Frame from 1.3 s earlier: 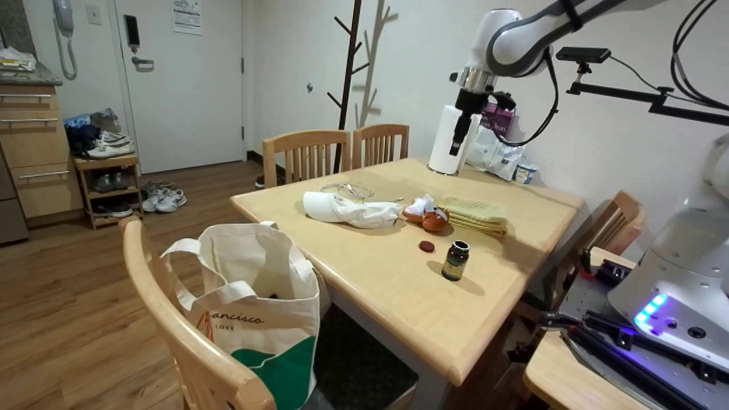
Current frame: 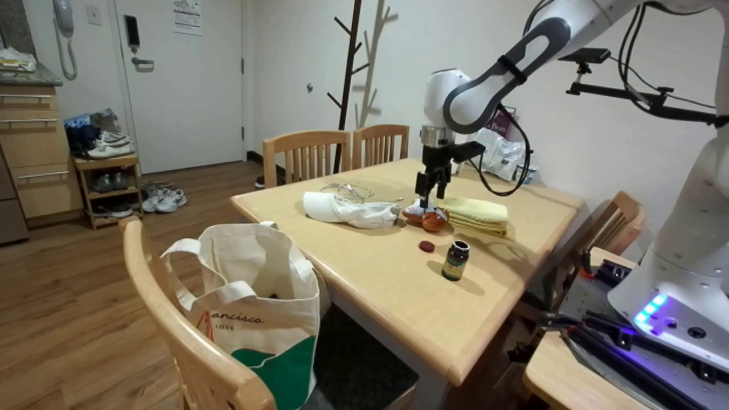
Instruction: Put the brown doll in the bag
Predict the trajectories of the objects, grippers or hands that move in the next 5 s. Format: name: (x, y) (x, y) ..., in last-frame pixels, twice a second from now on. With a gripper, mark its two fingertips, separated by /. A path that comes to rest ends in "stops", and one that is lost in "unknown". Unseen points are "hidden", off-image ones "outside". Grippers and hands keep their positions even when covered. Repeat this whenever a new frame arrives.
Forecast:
brown doll: (425, 214) (425, 214) (425, 214) (427, 214) (433, 193) (439, 166) (447, 141) (449, 128) (403, 123) (358, 141) (333, 146)
gripper: (440, 198)/(424, 207) (436, 197)/(419, 207) (438, 204)/(422, 215) (439, 217)/(426, 226) (434, 215)/(428, 219) (431, 188)/(429, 189) (454, 142)/(452, 144) (461, 134)/(461, 135) (403, 125)/(403, 126) (368, 147)/(368, 149) (348, 140)/(349, 142)

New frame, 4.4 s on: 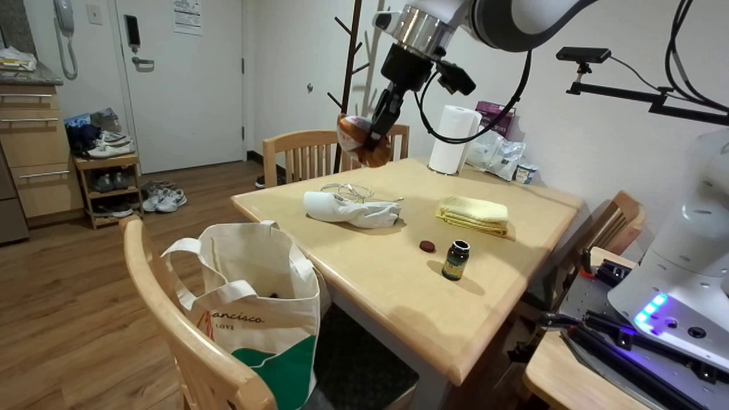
brown doll: (363, 140) (338, 145) (312, 150) (294, 174) (278, 201) (264, 228) (257, 254) (255, 268) (255, 270) (254, 272) (249, 273)
gripper: (368, 147)/(368, 148) (357, 141)/(358, 143) (316, 157)/(317, 160) (301, 156)/(302, 159) (265, 199)/(268, 203) (275, 231)/(278, 233) (270, 252)/(274, 254) (268, 268)/(271, 271) (269, 268)/(272, 270) (269, 267)/(274, 272) (258, 251)/(278, 269)

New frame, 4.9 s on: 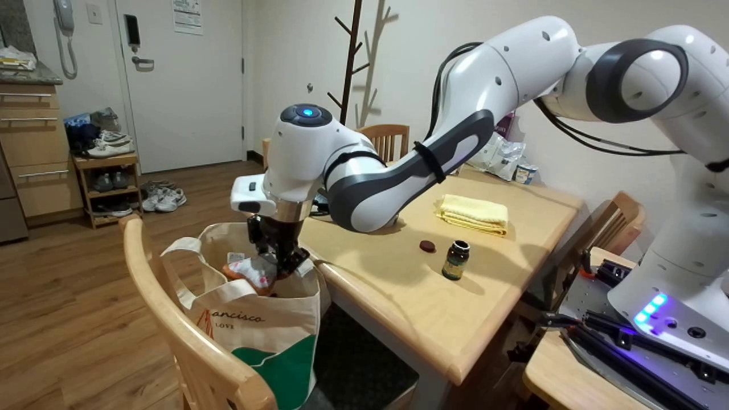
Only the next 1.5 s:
gripper: (263, 261)/(279, 275) (244, 209)/(272, 237) (256, 158)/(272, 188) (306, 131)/(312, 154)

